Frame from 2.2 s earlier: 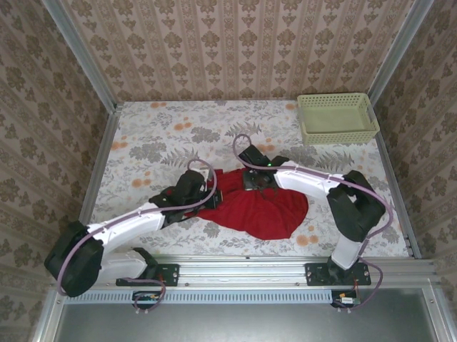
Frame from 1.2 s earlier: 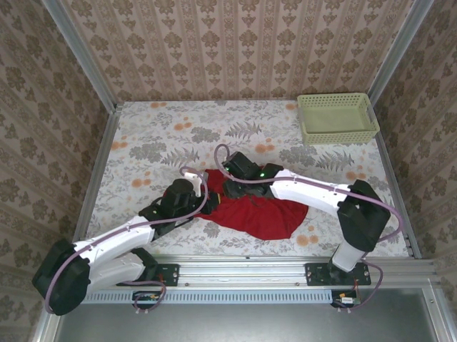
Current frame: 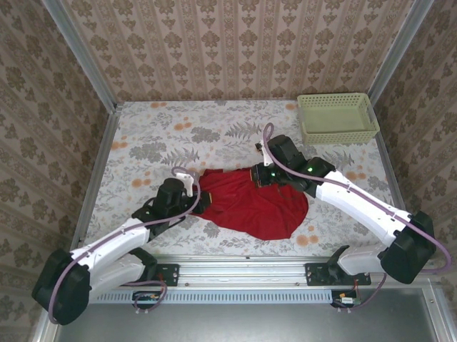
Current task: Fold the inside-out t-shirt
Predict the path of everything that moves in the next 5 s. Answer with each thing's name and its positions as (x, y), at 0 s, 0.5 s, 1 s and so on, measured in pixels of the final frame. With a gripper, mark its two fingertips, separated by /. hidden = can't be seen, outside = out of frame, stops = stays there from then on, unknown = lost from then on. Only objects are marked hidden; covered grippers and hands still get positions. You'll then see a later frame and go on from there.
red t-shirt: (244, 202) (244, 202) (244, 202) (243, 200) (239, 194) (235, 189) (234, 192) (242, 197) (246, 198) (246, 198) (242, 188)
robot's left gripper: (209, 195)/(210, 195) (204, 195)/(214, 196) (176, 194)/(187, 190) (181, 202)/(191, 198) (188, 188)/(189, 188) (166, 154)/(166, 154) (175, 150)/(175, 150) (211, 188)/(220, 189) (174, 184)/(188, 178) (194, 170)/(208, 166) (196, 149)/(196, 149)
robot's right gripper: (253, 173)/(254, 173) (243, 169)/(254, 167) (236, 194)/(248, 187) (232, 192)/(238, 188) (247, 177)/(248, 176) (285, 163)/(286, 163) (297, 159)/(297, 159) (329, 186)/(329, 186) (327, 187)/(328, 187) (328, 185)/(329, 185) (331, 161)/(332, 161)

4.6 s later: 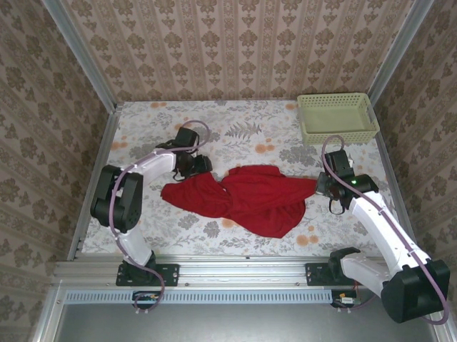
red t-shirt: (246, 198) (239, 178) (222, 128) (220, 155) (220, 158) (218, 160) (218, 160) (218, 160) (218, 159) stops
robot's left gripper: (197, 173)/(208, 169) (189, 124)/(190, 123) (151, 71)/(152, 71) (167, 106)/(167, 106) (170, 109)/(170, 109) (182, 123)/(182, 122) (174, 119)/(174, 119) (175, 117)/(176, 117) (185, 111)/(186, 110) (184, 109)/(185, 109) (139, 64)/(139, 64)
robot's right gripper: (328, 185)/(329, 185) (337, 140)/(338, 140) (327, 128)/(328, 128) (290, 174)/(291, 174) (292, 171)/(300, 171) (239, 175)/(257, 165) (209, 172)/(224, 160) (249, 175)/(265, 166) (274, 178)/(288, 175) (279, 177)/(280, 177) (239, 183)/(240, 183)

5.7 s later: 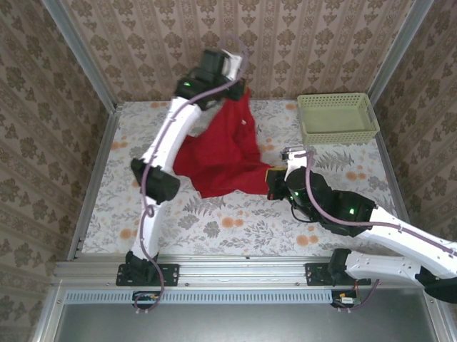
red t-shirt: (224, 153) (232, 158) (238, 162) (237, 158) (232, 138) (239, 163) (241, 171) (241, 163) (241, 152) (241, 140) (251, 122)
robot's left gripper: (242, 86)/(242, 86) (225, 125)/(245, 128) (191, 182)/(210, 178) (206, 187)/(211, 185) (188, 104)/(189, 104) (213, 138)/(224, 140) (186, 173)/(198, 171) (191, 173)/(198, 171) (179, 155)/(179, 155) (112, 100)/(112, 100) (126, 94)/(126, 94)
robot's right gripper: (269, 170)/(269, 170) (278, 167)/(278, 167) (281, 164)/(282, 164) (283, 165)/(283, 165) (287, 136)/(288, 136) (309, 138)/(310, 138) (309, 150)/(309, 150) (313, 151)/(314, 151) (331, 145)/(332, 145) (385, 102)/(386, 103) (385, 76)/(386, 76)

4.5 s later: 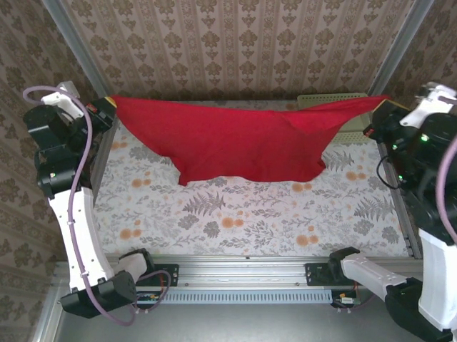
red t-shirt: (241, 140) (251, 122) (261, 104) (271, 86) (255, 128) (233, 116) (250, 65) (246, 129) (243, 166) (243, 162) (242, 152)
robot's left gripper: (112, 100)/(112, 100) (126, 94)/(127, 94) (128, 64)/(128, 63) (102, 59)/(102, 59) (115, 58)/(116, 58) (123, 54)/(124, 54) (105, 36)/(105, 36) (156, 161)/(156, 161) (151, 207)/(151, 207) (154, 195)/(155, 195) (151, 167)/(152, 166)
robot's right gripper: (386, 102)/(387, 102) (384, 75)/(385, 75) (368, 34)/(368, 35) (423, 29)/(424, 30) (397, 22)/(397, 22) (341, 13)/(342, 13) (364, 9)/(364, 10) (318, 177)/(318, 177) (328, 219)/(328, 220) (328, 193)/(329, 193) (314, 136)/(314, 137)

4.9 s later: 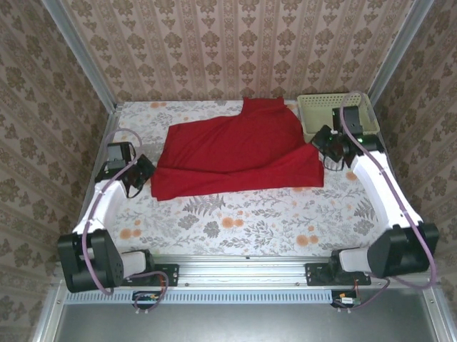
red t-shirt: (242, 152) (242, 151) (242, 151) (239, 152) (239, 154) (241, 156) (240, 176) (241, 181) stops
robot's left gripper: (151, 169)/(152, 169) (148, 164)/(159, 153) (170, 187)/(182, 179) (161, 191)/(171, 181) (163, 173)/(175, 164) (177, 173)/(188, 165) (174, 203)/(186, 194) (160, 151)/(175, 144) (164, 151)/(177, 150) (166, 154)/(178, 153) (166, 149)/(171, 149)
robot's right gripper: (318, 143)/(318, 143) (299, 120)/(312, 127) (288, 168)/(303, 173) (301, 178)/(312, 184) (299, 165)/(312, 170) (278, 168)/(291, 172) (287, 195)/(302, 200) (282, 157)/(299, 162) (275, 149)/(291, 152) stops

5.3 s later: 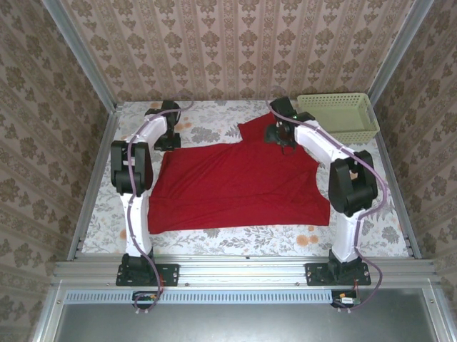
red t-shirt: (241, 181) (241, 181) (241, 181) (240, 181) (239, 182) (238, 182) (238, 189) (240, 195) stops
robot's left gripper: (167, 150)/(168, 150) (164, 150)/(164, 149) (171, 149)/(171, 149) (152, 143)/(153, 143) (153, 142)/(153, 142) (148, 142)/(148, 142) (147, 162)/(147, 162) (147, 196)/(147, 196) (145, 214)/(149, 208) (147, 179)/(158, 169) (166, 175)/(183, 174)
robot's right gripper: (270, 138)/(286, 140) (272, 118)/(285, 118) (277, 126)/(286, 126) (283, 126)/(283, 127) (286, 118)/(287, 118) (286, 117)/(287, 117) (294, 148)/(295, 148) (305, 180)/(306, 180) (306, 187)/(316, 191) (298, 159)/(314, 164) (279, 174)/(294, 176)

